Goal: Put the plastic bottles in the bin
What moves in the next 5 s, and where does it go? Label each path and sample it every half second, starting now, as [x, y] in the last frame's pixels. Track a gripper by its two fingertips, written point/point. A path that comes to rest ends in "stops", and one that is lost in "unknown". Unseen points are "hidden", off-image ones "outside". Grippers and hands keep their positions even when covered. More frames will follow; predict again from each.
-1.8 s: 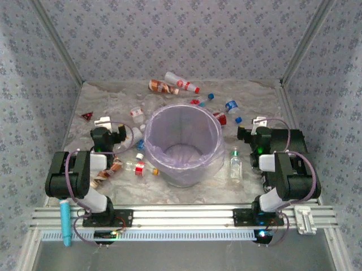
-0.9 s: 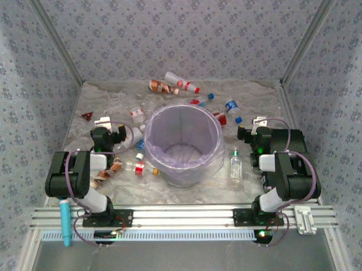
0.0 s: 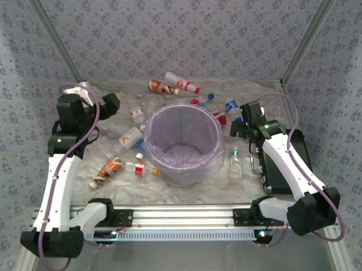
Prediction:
clear bottle with green neck ring: [235, 166] [235, 166] [234, 162] [241, 135] [216, 118] [192, 124] [185, 147] [184, 151] stops
robot's left gripper: [96, 105]/[114, 97] [142, 125]/[155, 121] [146, 129]/[156, 126] [147, 129]/[157, 127] [148, 128]/[157, 126] [149, 127]/[158, 125] stops
robot's right gripper: [238, 130]/[260, 134] [228, 161]/[247, 165] [229, 163]/[238, 165] [234, 138]/[245, 140] [221, 102]/[233, 101] [178, 129]/[188, 124] [177, 151]/[186, 146] [173, 154]/[185, 148] [174, 144]/[190, 135] [205, 103]/[225, 99] [234, 92]/[251, 94]

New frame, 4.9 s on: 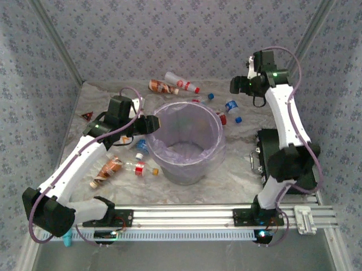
blue-label bottle with blue cap: [232, 107] [232, 107] [232, 106] [236, 103] [237, 91] [207, 103] [187, 131] [186, 146] [188, 151] stops
robot's right gripper: [234, 89]/[252, 91] [228, 103]/[243, 105] [227, 107]/[240, 110] [232, 107]/[241, 110] [239, 87]/[249, 89] [194, 100]/[204, 97] [178, 139]/[186, 134] [180, 153]/[188, 148] [177, 155]/[188, 148] [176, 148]/[189, 140] [188, 119]/[203, 111]

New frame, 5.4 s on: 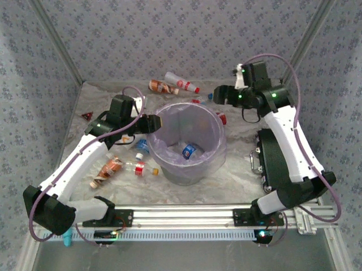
bottle with red and gold label: [213, 121] [213, 121] hidden hidden hidden hidden [256, 94] [224, 100] [195, 119] [186, 139] [186, 150]
robot's right gripper: [216, 96]/[234, 99] [225, 106]/[239, 120] [213, 111]/[222, 127] [211, 113]/[220, 128] [213, 114]/[220, 126] [233, 108]/[238, 120] [257, 85]/[268, 95] [217, 89]/[232, 89] [178, 113]/[191, 106] [173, 138]/[184, 131] [176, 147]/[188, 141]

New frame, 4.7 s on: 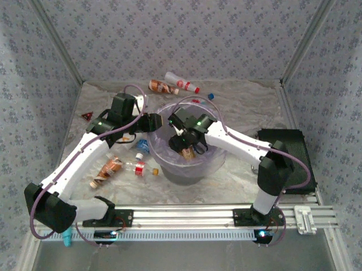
bin with purple liner: [187, 143] [187, 143] [187, 143] [198, 144] [214, 144] [215, 144] [215, 144] [215, 144] [215, 144] [215, 144] [210, 144]
blue-label bottle with blue cap: hidden [194, 151] [194, 151] [202, 151] [216, 151] [217, 151] [217, 151] [217, 151] [217, 151] [217, 151] [214, 151]
bottle with red and gold label: [185, 148] [187, 151] [188, 152] [197, 152] [211, 152] [212, 152] [212, 152] [212, 152] [212, 152] [212, 152] [207, 152]
bottle with white and orange label: [126, 142] [126, 142] [126, 142] [126, 142] [126, 142] [126, 142] [126, 142] [126, 142] [125, 139] [121, 134] [118, 112]
robot's left gripper: [153, 122]/[161, 121] [153, 122]/[161, 121] [153, 122]/[161, 121] [165, 120]/[173, 119] [182, 115]/[192, 116] [176, 109]/[194, 114] [119, 113]/[141, 111] [113, 140]/[134, 138] [114, 143]/[133, 143] [116, 138]/[128, 138] [111, 117]/[124, 116]
robot's right gripper: [176, 146]/[187, 140] [173, 147]/[192, 139] [176, 133]/[196, 126] [216, 102]/[237, 104] [228, 116]/[246, 124] [228, 120]/[245, 127] [229, 119]/[246, 126] [229, 118]/[246, 125] [229, 118]/[246, 125] [230, 119]/[247, 125] [223, 117]/[239, 122]

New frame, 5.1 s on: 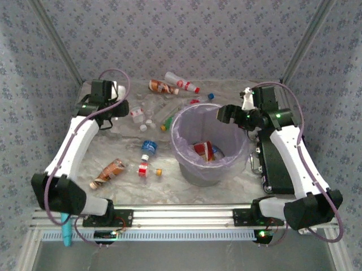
bin with purple liner: [209, 144] [199, 146] stops
blue-label bottle with blue cap: [213, 151] [203, 151] [203, 151] [203, 151] hidden hidden hidden hidden hidden hidden hidden
bottle with red and gold label: [206, 152] [196, 154] stops
bottle with white and orange label: [118, 107] [155, 89] [194, 113] [203, 133] [203, 145] [206, 153] stops
robot's left gripper: [110, 108]/[124, 107] [151, 87]/[163, 91] [192, 112]/[202, 119] [194, 135]/[203, 141] [194, 148]/[204, 156] [193, 144]/[208, 156] [186, 115]/[202, 129] [126, 115]/[145, 116] [132, 142]/[149, 140] [138, 149]/[155, 148] [139, 150]/[153, 150]
robot's right gripper: [219, 116]/[234, 121] [207, 114]/[225, 119] [236, 107]/[254, 117] [240, 112]/[259, 121] [241, 112]/[259, 121] [241, 112]/[259, 121] [241, 113]/[259, 122] stops

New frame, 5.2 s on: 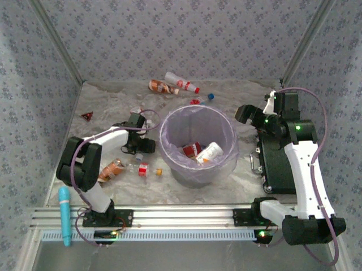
blue-label bottle with white cap: [145, 143] [156, 128] [167, 113] [180, 106] [193, 132] [193, 143] [189, 151] stops
robot's left gripper: [139, 150]/[152, 150] [139, 132]/[151, 133] [130, 98]/[144, 102] [179, 112]/[189, 120] [185, 138]/[195, 146] [187, 147]/[197, 155] [187, 146]/[201, 157] [189, 123]/[205, 137] [133, 113]/[155, 117] [111, 165]/[124, 148] [111, 181]/[114, 160]

